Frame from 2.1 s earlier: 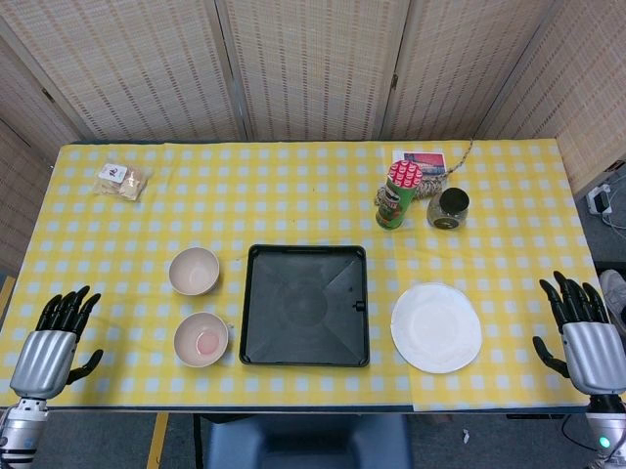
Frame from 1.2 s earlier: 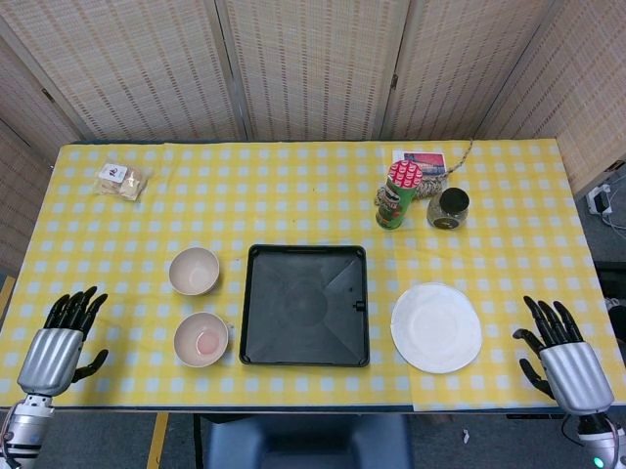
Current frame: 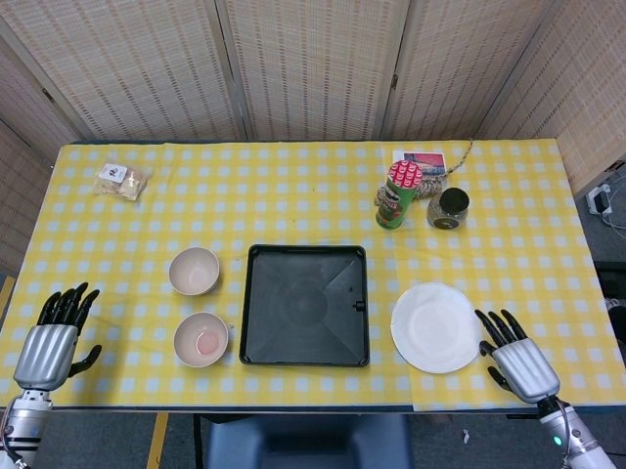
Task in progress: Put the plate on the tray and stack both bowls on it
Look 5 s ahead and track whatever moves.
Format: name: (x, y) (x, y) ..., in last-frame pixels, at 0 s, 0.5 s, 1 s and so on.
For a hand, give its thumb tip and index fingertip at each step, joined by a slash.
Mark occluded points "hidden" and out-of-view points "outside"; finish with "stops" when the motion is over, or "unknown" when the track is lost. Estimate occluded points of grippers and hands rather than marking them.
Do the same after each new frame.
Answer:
white paper plate: (436, 327) (436, 327) (436, 327) (435, 327) (432, 324) (431, 323) (431, 323) (430, 321) (421, 317) (400, 308) (337, 306)
left robot hand: (99, 346)/(98, 291) (98, 345)/(96, 290) (89, 340)/(84, 286) (91, 341)/(91, 291) (87, 339)/(85, 288) (89, 339)/(87, 289) (86, 338)/(84, 288) (81, 336)/(78, 285) (82, 336)/(80, 286) (84, 337)/(82, 287) (77, 334)/(73, 284)
right robot hand: (490, 368)/(482, 354) (485, 369)/(478, 355) (477, 365)/(468, 352) (472, 361)/(467, 352) (468, 357)/(465, 349) (466, 357)/(462, 349) (464, 358)/(459, 348) (463, 356)/(461, 348) (459, 353)/(457, 345) (440, 346)/(439, 338) (374, 331)/(370, 322)

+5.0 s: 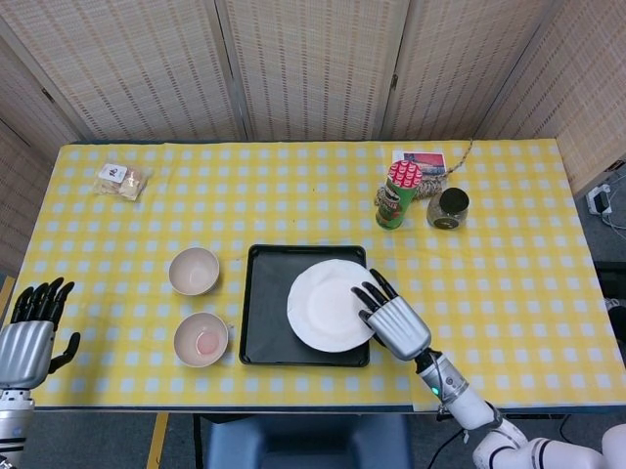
white paper plate: (333, 306) (312, 297) (302, 301) stops
left robot hand: (76, 334)/(72, 283) (72, 333)/(66, 282) (71, 332)/(65, 282) (73, 332)/(67, 282) (80, 337)/(77, 286) (103, 352)/(107, 303) (131, 368)/(139, 327) (160, 380)/(166, 353) (180, 384)/(185, 363) (192, 377)/(198, 360) (195, 371)/(201, 357)
right robot hand: (370, 330)/(366, 321) (342, 318)/(337, 310) (330, 318)/(321, 306) (331, 320)/(309, 291) (360, 329)/(336, 287) (456, 342)/(447, 286) (509, 350)/(511, 288) (510, 352)/(514, 289) (509, 354)/(512, 290) (507, 354)/(509, 291) (506, 354)/(507, 291)

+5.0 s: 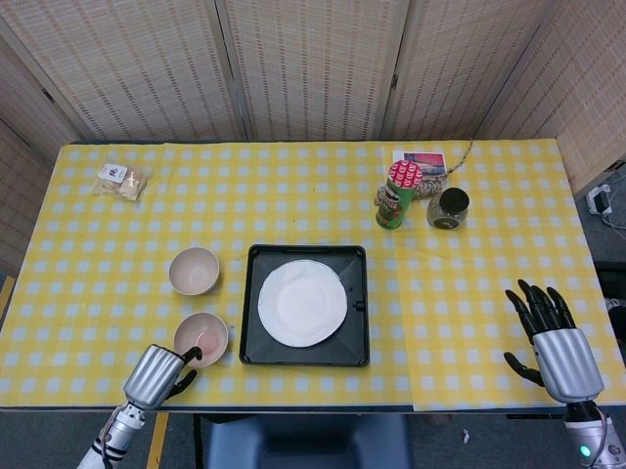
beige bowl with pink sticker: (202, 339) (209, 337) (220, 334) (240, 324) (273, 313) (301, 306) (316, 302) (314, 298) stops
left robot hand: (195, 371)/(201, 357) (200, 367)/(204, 360) (206, 360)/(208, 355) (223, 351)/(226, 345) (257, 342)/(261, 332) (286, 331)/(289, 325) (297, 322)/(300, 316) (295, 320)/(302, 297) (271, 322)/(281, 287) (227, 314)/(235, 288) (207, 303)/(213, 278)
right robot hand: (506, 354)/(507, 291) (505, 355)/(505, 292) (505, 355)/(505, 292) (505, 356)/(505, 293) (512, 357)/(516, 294) (526, 361)/(536, 296) (536, 362)/(549, 298) (537, 362)/(552, 298) (529, 363)/(540, 300) (519, 365)/(525, 302) (519, 364)/(524, 301)

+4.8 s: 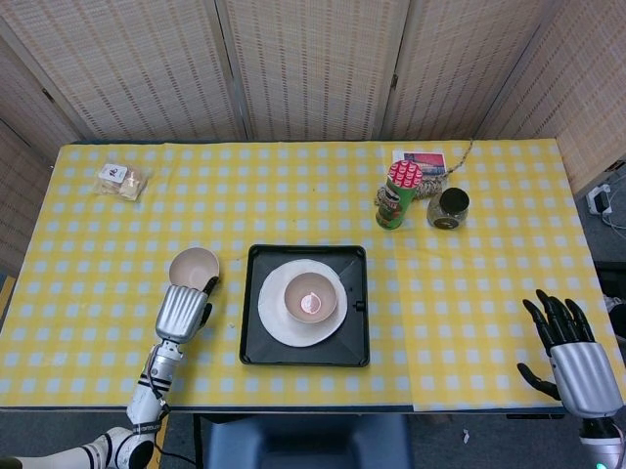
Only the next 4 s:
plain beige bowl: (194, 272) (194, 271) (198, 269) (216, 270) (249, 278) (295, 290) (307, 293) stops
left robot hand: (210, 305)/(216, 278) (202, 301)/(207, 279) (198, 295)/(199, 283) (206, 293)/(207, 285) (234, 302)/(237, 294) (277, 314)/(281, 306) (291, 316)/(294, 307) (298, 327)/(308, 301) (247, 336)/(259, 289)
right robot hand: (519, 364)/(524, 301) (518, 364)/(523, 301) (518, 364)/(523, 301) (518, 365)/(524, 301) (517, 365)/(522, 302) (521, 369)/(530, 305) (528, 372)/(538, 308) (531, 372)/(543, 308) (528, 367)/(537, 302)

